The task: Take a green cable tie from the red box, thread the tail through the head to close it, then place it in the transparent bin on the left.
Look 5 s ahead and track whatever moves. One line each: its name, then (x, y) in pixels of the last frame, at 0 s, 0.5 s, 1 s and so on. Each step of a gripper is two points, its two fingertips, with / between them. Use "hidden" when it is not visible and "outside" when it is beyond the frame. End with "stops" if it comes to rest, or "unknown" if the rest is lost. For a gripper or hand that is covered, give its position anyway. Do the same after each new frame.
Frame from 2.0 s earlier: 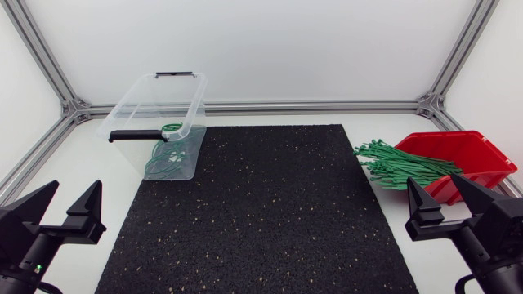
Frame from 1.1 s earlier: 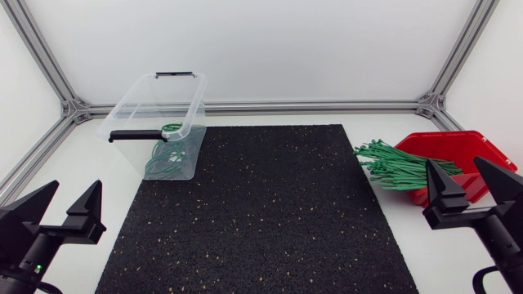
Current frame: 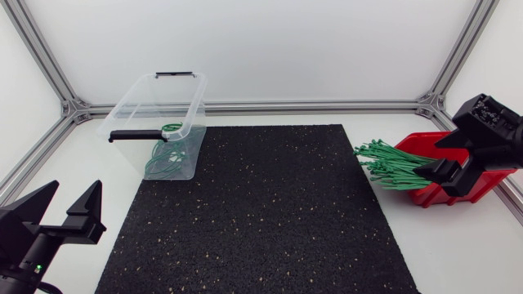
green cable tie: (428, 183) (428, 183) (428, 183) (428, 183) (428, 183) (428, 182) (441, 161) (456, 113) (422, 91) (341, 128) (270, 168)
robot's right gripper: (408, 173)/(433, 145) (415, 196)/(419, 161) (396, 204)/(395, 182) (391, 196)/(391, 184) (389, 196)/(388, 190) (390, 193)/(390, 192) (407, 154)/(407, 154) (437, 72)/(437, 72) (412, 22)/(412, 22) (323, 68)/(324, 67) (262, 102)/(262, 102)

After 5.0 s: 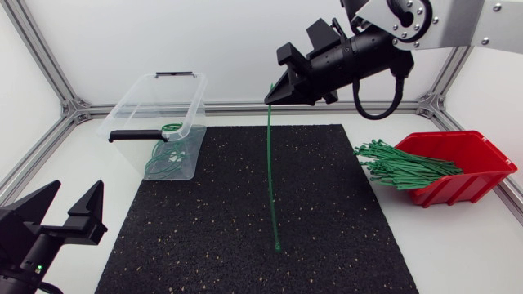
green cable tie: (270, 168) (244, 166) (250, 189) (240, 196) stops
robot's right gripper: (262, 102)/(262, 102) (248, 109)/(248, 109) (254, 138)/(260, 142) (269, 146)/(285, 140) (255, 197)/(259, 161) (261, 221)/(246, 184) (261, 245)/(240, 217) (248, 235)/(228, 213) (246, 237)/(231, 224) (246, 237)/(235, 230) (246, 237)/(238, 233)

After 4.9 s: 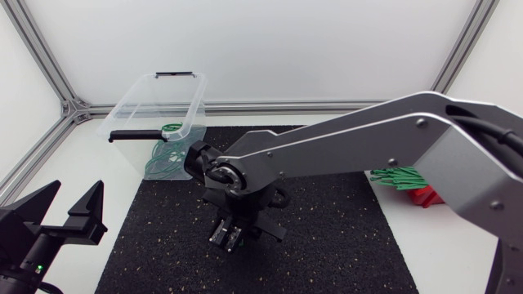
green cable tie: (239, 198) (249, 202) (254, 205) (255, 205) (261, 206) (269, 207) (267, 209) (256, 207) (249, 194) (241, 180) (232, 170)
robot's left gripper: (62, 182)/(107, 183) (62, 182)/(107, 183) (62, 182)/(108, 183) (62, 182)/(108, 183) (62, 182)/(107, 183) (62, 182)/(108, 183) (63, 182)/(108, 183) (68, 181)/(113, 184) (73, 185)/(116, 188) (94, 174)/(129, 174) (128, 156)/(152, 144)
robot's right gripper: (245, 237)/(237, 232) (244, 243)/(241, 241) (232, 247)/(230, 246) (249, 249)/(235, 239) (247, 246)/(240, 241) (246, 245)/(245, 244) (236, 243)/(236, 243) (218, 222)/(217, 221) (211, 189)/(211, 188) (204, 164)/(204, 164) (195, 150)/(195, 149)

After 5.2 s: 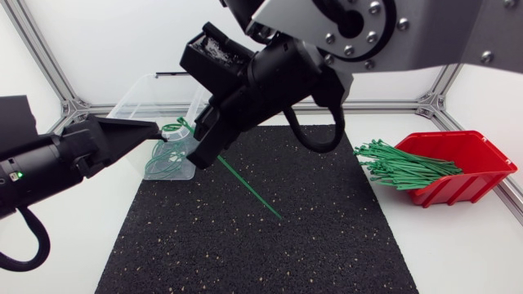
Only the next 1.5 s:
green cable tie: (230, 167) (225, 163) (221, 164) (218, 165)
robot's left gripper: (139, 142)/(161, 127) (159, 126)/(181, 109) (172, 118)/(186, 105) (176, 118)/(186, 109)
robot's right gripper: (193, 138)/(194, 137) (190, 127)/(190, 127) (187, 125)/(188, 124) (184, 123)/(184, 122)

